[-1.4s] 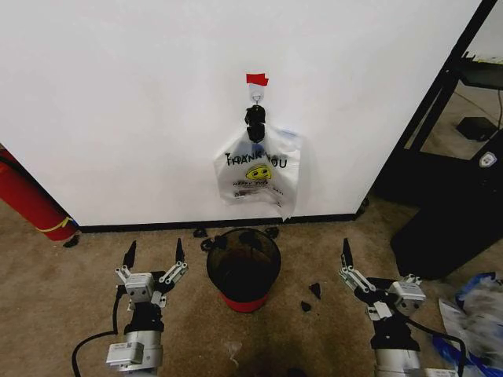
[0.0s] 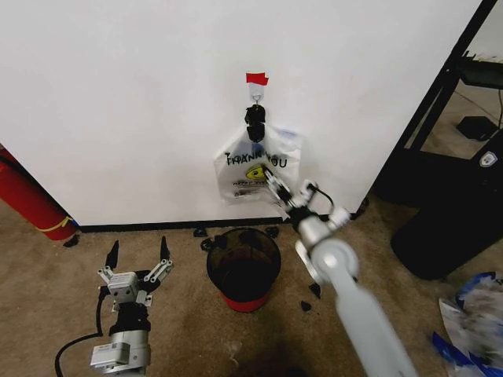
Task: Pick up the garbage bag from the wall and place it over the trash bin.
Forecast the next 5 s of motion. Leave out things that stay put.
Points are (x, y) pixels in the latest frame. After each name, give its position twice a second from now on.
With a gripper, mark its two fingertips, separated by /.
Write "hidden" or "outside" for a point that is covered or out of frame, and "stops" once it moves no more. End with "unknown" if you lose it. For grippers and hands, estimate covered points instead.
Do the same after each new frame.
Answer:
translucent plastic bag with blue handles: (258, 168) (258, 168) (258, 168) (258, 168) (258, 168) (258, 167) (259, 166) (260, 165) (266, 168) (273, 178) (278, 186)
robot's left gripper: (120, 243)/(163, 238) (114, 247)/(158, 240) (102, 248)/(147, 240) (105, 246)/(151, 239) (109, 247)/(154, 241) (113, 248)/(159, 242) (120, 247)/(164, 242) (124, 247)/(167, 241) (127, 245)/(169, 240) stops
robot's right gripper: (282, 183)/(269, 171) (258, 154)/(245, 141) (262, 144)/(249, 130) (258, 137)/(251, 131) (258, 135)/(257, 135) (258, 139)/(258, 139) (260, 167)/(260, 167) (266, 186)/(266, 186) (270, 212)/(270, 212) (284, 241)/(284, 241) (291, 261)/(290, 261)

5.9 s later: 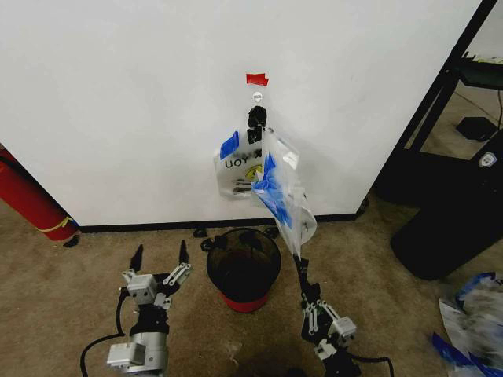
translucent plastic bag with blue handles: (284, 196) (277, 185) (271, 183) (274, 182) (276, 181) (274, 181) (271, 182) (262, 184) (251, 187) stops
robot's left gripper: (143, 246)/(182, 242) (185, 220)/(214, 211) (221, 211)/(250, 209) (236, 198)/(263, 194) (253, 194)/(279, 186) (254, 190)/(268, 185) (259, 186)/(259, 186) (245, 181)/(245, 181) (237, 182)/(237, 182) (239, 188)/(239, 188) (240, 189)/(240, 189)
robot's right gripper: (301, 281)/(301, 281) (302, 232)/(302, 232) (291, 220)/(291, 220) (299, 222)/(299, 222) (304, 224)/(304, 224) (304, 224)/(304, 224) (305, 224)/(304, 224) (309, 224)/(309, 224) (316, 230)/(311, 230) (322, 204)/(300, 213) (283, 186)/(261, 206)

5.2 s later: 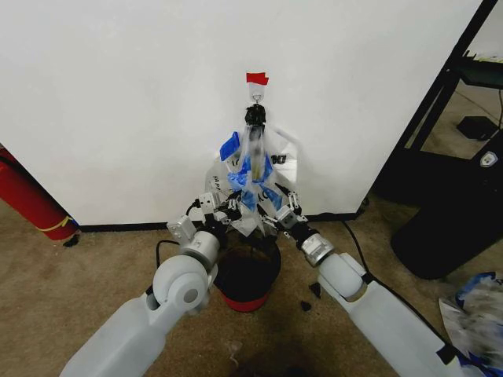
translucent plastic bag with blue handles: (248, 185) (247, 184) (249, 183) (255, 185) (263, 191) (264, 202) (266, 219) (266, 212) (251, 196) (239, 200) (237, 200)
robot's left gripper: (239, 190)/(240, 190) (238, 191)/(238, 191) (236, 190)/(236, 190) (214, 202)/(214, 202) (217, 214)/(217, 214) (217, 225)/(217, 225) (219, 233)/(219, 233) (206, 190)/(207, 190) (176, 176)/(176, 176) (167, 181)/(167, 181) (149, 158)/(150, 158)
robot's right gripper: (276, 187)/(258, 203) (273, 189)/(268, 193) (273, 190)/(272, 190) (300, 185)/(299, 185) (318, 211)/(318, 211) (318, 221)/(318, 221) (322, 225)/(322, 225) (330, 180)/(330, 180) (315, 162)/(315, 162) (301, 187)/(301, 187) (308, 159)/(308, 159)

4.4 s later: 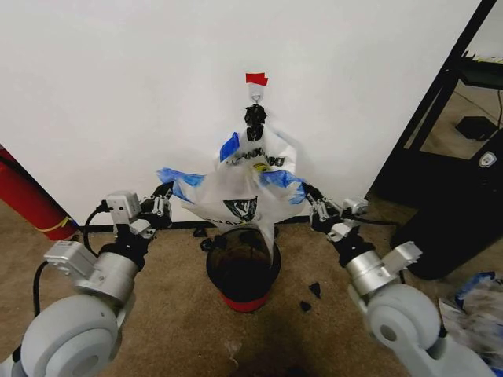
translucent plastic bag with blue handles: (239, 200) (238, 200) (236, 200) (236, 210) (237, 228) (237, 239) (237, 227) (240, 237) (242, 248) (244, 259) (245, 269)
robot's left gripper: (170, 180)/(170, 180) (151, 159)/(152, 159) (129, 148)/(129, 148) (169, 191)/(169, 191) (185, 202)/(185, 202) (178, 198)/(178, 198) (173, 196)/(173, 196) (183, 233)/(183, 233) (191, 260)/(191, 260) (186, 281)/(186, 281) (189, 296)/(189, 296)
robot's right gripper: (304, 186)/(304, 186) (308, 161)/(308, 161) (314, 153)/(314, 153) (306, 192)/(306, 192) (297, 210)/(297, 210) (289, 204)/(289, 204) (289, 205)/(288, 205) (296, 245)/(296, 245) (298, 268)/(298, 268) (301, 278)/(301, 278) (302, 289)/(302, 289)

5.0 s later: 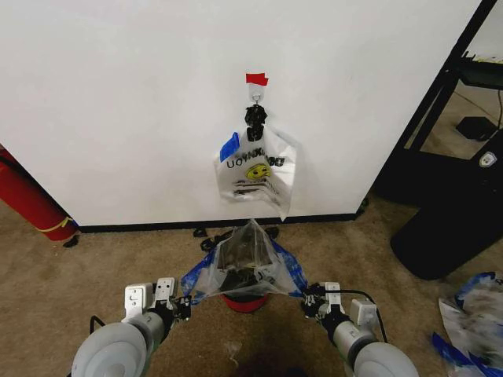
robot's left gripper: (189, 296)/(189, 296) (187, 300)/(187, 300) (194, 302)/(194, 302) (203, 292)/(203, 292) (197, 293)/(203, 293) (190, 287)/(214, 289) (184, 290)/(217, 292) (188, 253)/(220, 255) (186, 211)/(212, 212) (214, 215)/(235, 221) (226, 224)/(242, 233)
robot's right gripper: (302, 289)/(302, 289) (301, 286)/(301, 286) (303, 284)/(303, 284) (300, 275)/(299, 275) (300, 274)/(295, 274) (315, 276)/(295, 275) (321, 277)/(293, 277) (328, 257)/(298, 260) (347, 255)/(316, 258) (379, 225)/(341, 228) (411, 233)/(368, 235)

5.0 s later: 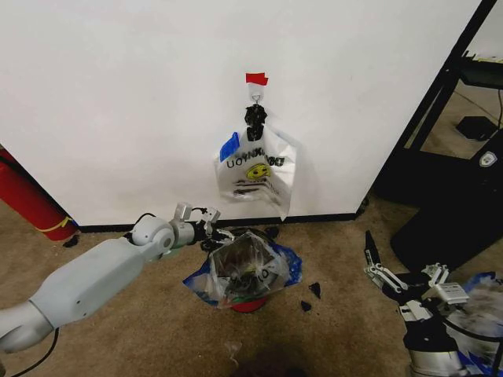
translucent plastic bag with blue handles: (245, 270) (245, 272) (245, 263) (245, 255) (246, 251) (247, 258) (246, 265) stops
red and black trash bin: (244, 269) (245, 269) (241, 263) (237, 256) (235, 254) (236, 262) (235, 268) stops
robot's left gripper: (226, 224)/(242, 233) (235, 232)/(242, 236) (235, 232)/(236, 232) (210, 232)/(210, 232) (206, 234)/(206, 234) (204, 249)/(205, 249) (204, 255)/(208, 253) (184, 245)/(205, 240) (181, 218)/(212, 217) (182, 216)/(213, 215) (186, 218)/(216, 216)
robot's right gripper: (411, 233)/(368, 235) (406, 239)/(366, 236) (407, 237)/(366, 234) (398, 240)/(359, 237) (390, 242)/(353, 239) (385, 248)/(347, 246) (384, 247)/(346, 245) (372, 248)/(336, 244) (315, 244)/(287, 246) (284, 246)/(257, 248) (283, 251)/(256, 250)

